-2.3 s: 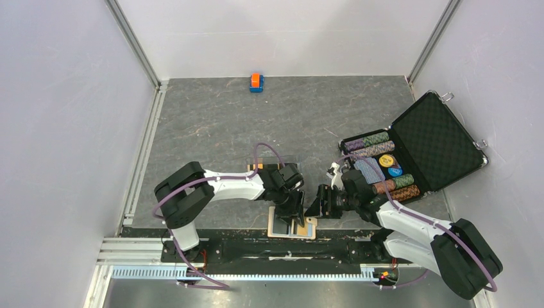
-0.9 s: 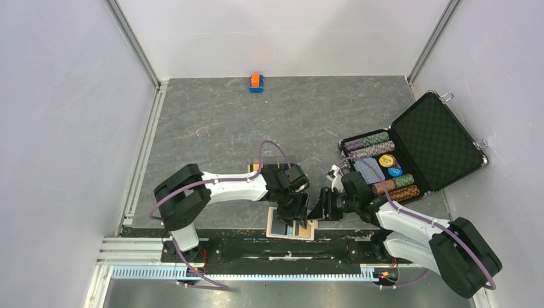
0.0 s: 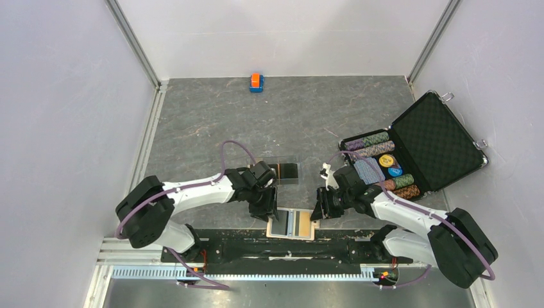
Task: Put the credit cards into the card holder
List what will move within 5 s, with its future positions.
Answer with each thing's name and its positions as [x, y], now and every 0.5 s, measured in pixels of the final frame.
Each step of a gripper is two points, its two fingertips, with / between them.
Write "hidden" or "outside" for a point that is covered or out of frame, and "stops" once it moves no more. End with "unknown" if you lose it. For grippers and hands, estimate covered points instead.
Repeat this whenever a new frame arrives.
robot's left gripper: [269, 219]/[278, 219] [274, 219]/[282, 219] [274, 221]/[279, 221] [283, 220]/[286, 220] [271, 220]/[279, 221] [275, 222]/[278, 223] [280, 218]/[281, 218] [277, 223]/[280, 224] [283, 224]/[284, 224] [286, 224]/[296, 226] [289, 221]/[300, 222]

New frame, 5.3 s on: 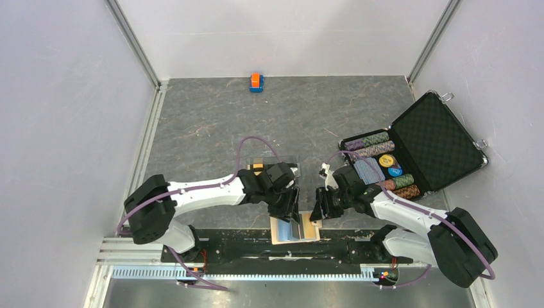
robot's left gripper: [290, 220]/[299, 222] [296, 223]/[304, 224] [307, 225]/[313, 226] [304, 198]/[311, 198] [257, 163]/[265, 160] [242, 167]/[250, 165] [244, 173]/[247, 173] [245, 177]/[246, 177] stops
robot's right gripper: [311, 219]/[317, 218] [310, 219]/[317, 218] [311, 207]/[322, 206] [306, 197]/[321, 196] [283, 167]/[298, 165] [265, 172]/[274, 171] [260, 173]/[266, 172] [260, 175]/[261, 175] [258, 174]/[259, 174] [253, 173]/[258, 172] [259, 173]/[259, 173]

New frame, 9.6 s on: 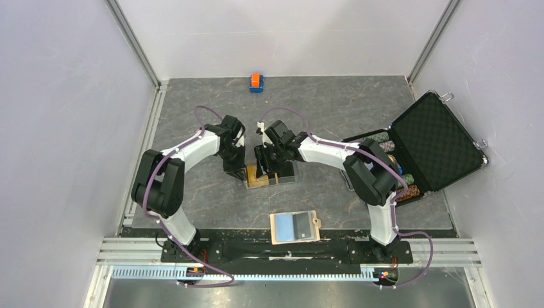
robot's right gripper: [258, 175]/[267, 173] [256, 178]/[263, 176] [257, 177]/[259, 177] [258, 175]/[258, 175] [250, 173]/[251, 173] [250, 175]/[252, 174] [257, 177]/[266, 175] [255, 177]/[260, 176] [256, 177]/[256, 177] [256, 177]/[265, 175] [258, 177]/[258, 177]

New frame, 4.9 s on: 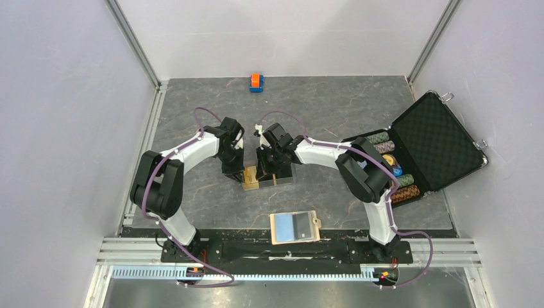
gold credit card: [251, 174] [250, 174] [249, 174] [248, 173] [249, 166] [259, 164] [273, 167] [276, 176] [275, 175] stops
robot's left gripper: [243, 181]/[244, 181] [243, 181]/[243, 181] [243, 181]/[243, 181] [240, 183]/[243, 183] [236, 168]/[247, 167] [255, 164]/[263, 161] [266, 171]/[269, 168] [276, 176]/[276, 176] [273, 176]/[273, 176] [272, 172]/[272, 172] [272, 171]/[272, 171]
robot's right gripper: [257, 177]/[257, 177] [257, 176]/[257, 176] [250, 174]/[252, 173] [249, 177]/[249, 177] [250, 167]/[250, 167] [273, 169]/[273, 169] [279, 169]/[279, 169] [279, 172]/[282, 174] [284, 176]/[284, 177] stops

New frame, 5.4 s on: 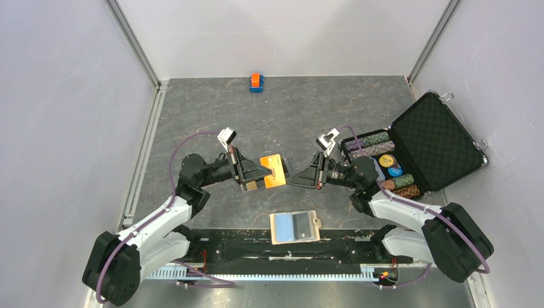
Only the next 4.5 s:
robot's right gripper: [287, 180]/[287, 180] [287, 179]/[286, 179] [284, 182]/[283, 182] [285, 181]/[284, 182] [285, 183]/[285, 183] [283, 186]/[283, 186] [286, 188]/[285, 188] [285, 188]/[285, 188] stops

